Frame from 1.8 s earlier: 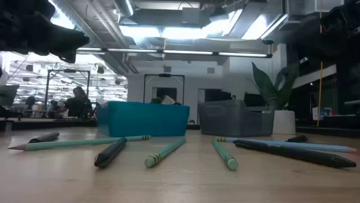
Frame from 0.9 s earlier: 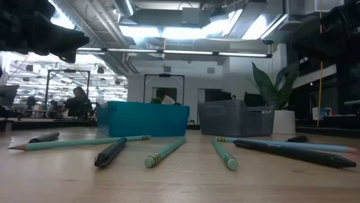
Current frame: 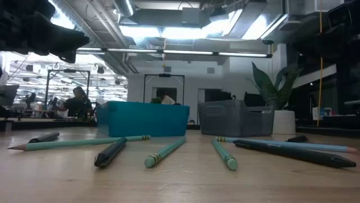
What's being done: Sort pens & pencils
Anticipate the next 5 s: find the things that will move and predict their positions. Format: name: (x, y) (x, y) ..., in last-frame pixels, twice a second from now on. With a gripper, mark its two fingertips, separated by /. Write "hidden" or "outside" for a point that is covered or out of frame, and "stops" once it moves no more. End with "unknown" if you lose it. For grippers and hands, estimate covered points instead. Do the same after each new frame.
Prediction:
robot's left gripper: (88, 40)/(84, 37) (92, 42)/(89, 40) (92, 13)/(89, 7) outside outside (64, 3)/outside (60, 9)/(60, 3) (59, 11)/(59, 6) stops
robot's right gripper: (293, 44)/(291, 45) (294, 15)/(291, 18) (293, 4)/(291, 7) outside outside outside (248, 31)/(251, 33) (262, 45)/(265, 47) (260, 88)/(265, 89) (271, 120)/(272, 118) (262, 131)/(262, 128)

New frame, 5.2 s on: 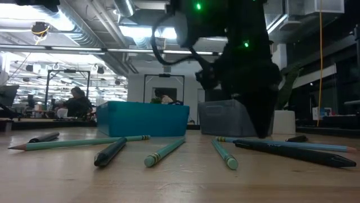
light blue pencil: (286, 144) (286, 144) (286, 144) (282, 140) (263, 114) (222, 72) (183, 59) (147, 66) (118, 98) (116, 99) (115, 99)
robot's left gripper: (56, 11)/(57, 6) (56, 11)/(57, 6) (56, 11)/(57, 6) (55, 11)/(56, 6) (55, 11)/(56, 6) (55, 15)/(56, 11) (41, 23)/(42, 20) (37, 27)/(37, 24) stops
robot's right gripper: (265, 139)/(265, 134) (273, 151)/(273, 147) (272, 152)/(272, 149) (272, 150)/(272, 149) (270, 121)/(270, 121) (206, 62)/(207, 64) (174, 55)/(176, 57) (148, 57)/(151, 60) (153, 61)/(156, 64) (135, 47)/(138, 52) (117, 61)/(125, 71)

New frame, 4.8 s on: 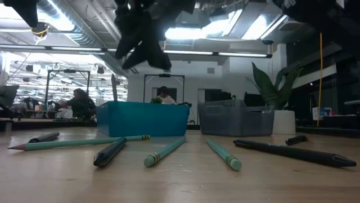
light blue pencil: (115, 99) (115, 99) (116, 100) (117, 103) (117, 103) hidden hidden (111, 111) hidden hidden hidden
robot's left gripper: (34, 27)/(34, 24) (36, 27)/(36, 24) (38, 27)/(38, 24) (40, 27)/(40, 25) stops
robot's right gripper: (117, 57)/(124, 67) (118, 63)/(126, 73) (113, 82)/(122, 91) (108, 80)/(117, 89) (111, 82)/(119, 90) (110, 101)/(119, 109) (111, 102)/(118, 109) (101, 94)/(108, 101) (113, 98)/(119, 104) (117, 90)/(122, 97) (161, 35)/(166, 42)

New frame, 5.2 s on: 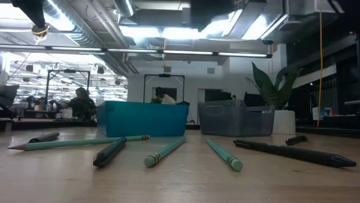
green pencil: (224, 155) (224, 155) (224, 155) (224, 155) (224, 155) (224, 155) (224, 155) (224, 155) (225, 155) (224, 138) (223, 110)
robot's left gripper: (42, 28)/(42, 25) (39, 26)/(39, 23) (41, 25)/(41, 22) (42, 28)/(42, 25) (41, 33)/(42, 31) (47, 34)/(47, 32) (54, 33)/(53, 32) (57, 33)/(56, 32) stops
robot's right gripper: (194, 29)/(199, 33) (203, 16)/(207, 20) (203, 16)/(206, 20) (235, 60)/(239, 62) (210, 74)/(220, 78) (206, 85)/(218, 88) (198, 113)/(213, 116) (206, 144)/(222, 144) (209, 157)/(224, 157) (215, 154)/(219, 154) (209, 126)/(213, 127)

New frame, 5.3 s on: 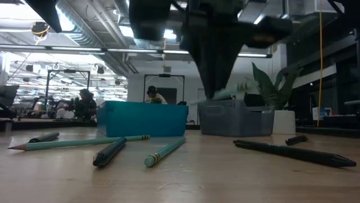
green pencil: (222, 94) (200, 83) (178, 73) hidden hidden hidden hidden hidden hidden hidden hidden
robot's right gripper: (213, 97)/(217, 97) (219, 62)/(222, 62) (179, 72)/(183, 73) (145, 77)/(147, 78) (141, 77)/(143, 78) (136, 93)/(138, 94) (137, 104)/(139, 105) (138, 105)/(140, 106) (137, 105)/(139, 106) (136, 104)/(140, 107) (120, 86)/(125, 90)

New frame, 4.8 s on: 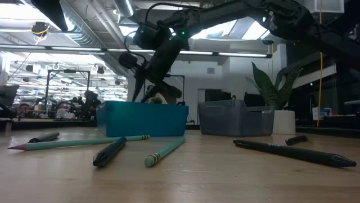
robot's left gripper: (66, 31)/(66, 30) (66, 31)/(66, 30) (66, 33)/(65, 32) (75, 56)/(72, 55) (82, 78)/(82, 76) (79, 122)/(81, 122) (102, 126)/(106, 125) (93, 137)/(97, 137) (88, 148)/(92, 149) (86, 153)/(89, 153) (89, 148)/(90, 148)
robot's right gripper: (132, 102)/(137, 105) (142, 63)/(147, 67) outside outside outside outside stops

